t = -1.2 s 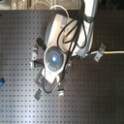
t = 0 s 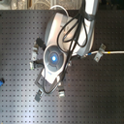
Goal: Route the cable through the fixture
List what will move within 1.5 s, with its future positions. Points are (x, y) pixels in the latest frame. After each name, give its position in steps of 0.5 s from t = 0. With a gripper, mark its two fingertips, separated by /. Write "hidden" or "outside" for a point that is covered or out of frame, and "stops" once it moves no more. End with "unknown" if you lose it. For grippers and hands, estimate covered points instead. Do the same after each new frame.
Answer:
robot's right gripper: (59, 61)/(59, 60) (60, 61)/(60, 60) (60, 60)/(60, 58) (61, 59)/(61, 58)

